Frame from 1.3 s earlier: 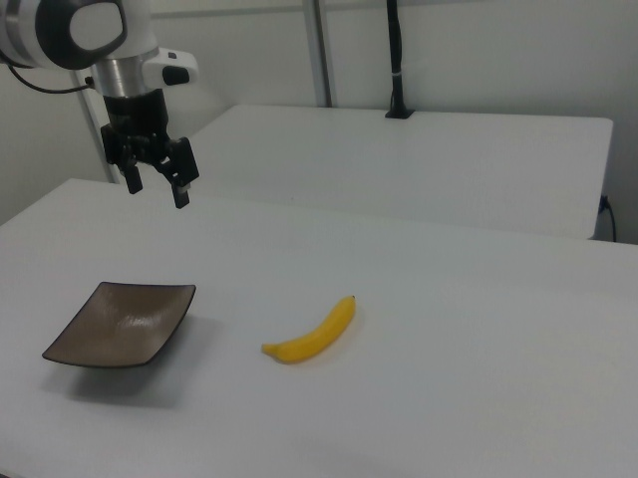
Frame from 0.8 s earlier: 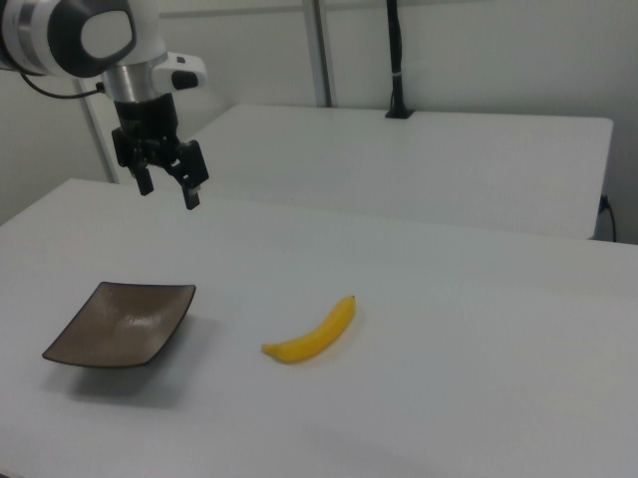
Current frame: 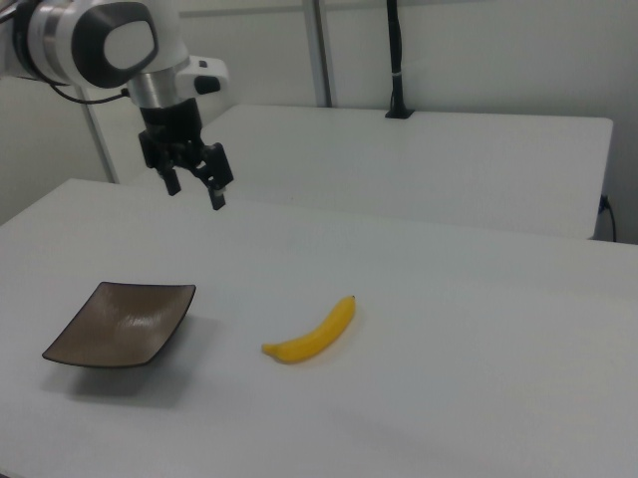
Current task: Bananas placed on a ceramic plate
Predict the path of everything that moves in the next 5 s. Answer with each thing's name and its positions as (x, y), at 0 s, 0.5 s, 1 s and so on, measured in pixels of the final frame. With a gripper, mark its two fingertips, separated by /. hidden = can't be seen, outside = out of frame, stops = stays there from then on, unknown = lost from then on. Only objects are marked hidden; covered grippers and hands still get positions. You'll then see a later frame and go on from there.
yellow banana: (316, 337) (316, 337) (316, 337) (316, 337) (316, 337) (316, 337) (315, 334) (309, 313) (302, 292) (285, 272) (212, 261)
gripper: (217, 206)/(176, 193) (278, 221)/(240, 206) (315, 260)/(280, 242) (329, 294)/(294, 276) (340, 322)/(305, 305) (341, 336)/(307, 318) (340, 341)/(312, 327) (333, 340)/(320, 334) (337, 321)/(326, 315) (302, 277)/(291, 269) (222, 248)/(209, 239)

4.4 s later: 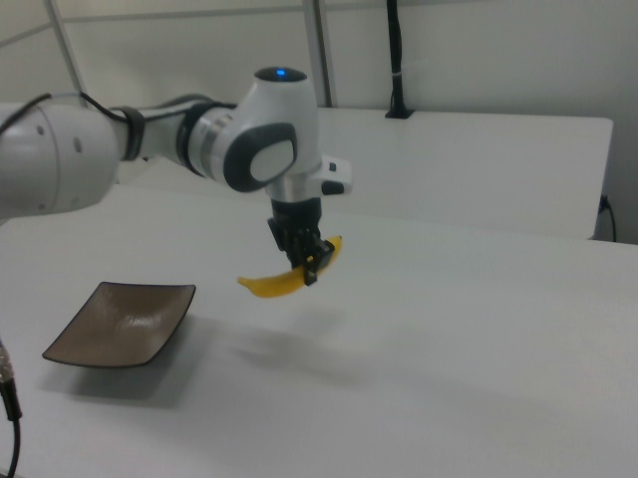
yellow banana: (296, 274) (224, 263) (151, 251) (137, 278) (124, 305) (118, 316) (114, 323) (113, 328) (116, 332) stops
gripper: (312, 284)/(301, 276) (235, 251)/(223, 243) (172, 257)/(159, 249) (143, 293)/(132, 285) (135, 319)/(126, 310) (128, 323)/(119, 314) (124, 332)/(115, 324) (131, 336)/(111, 320) (150, 279)/(118, 261) (167, 210)/(126, 201) (186, 187)/(143, 178)

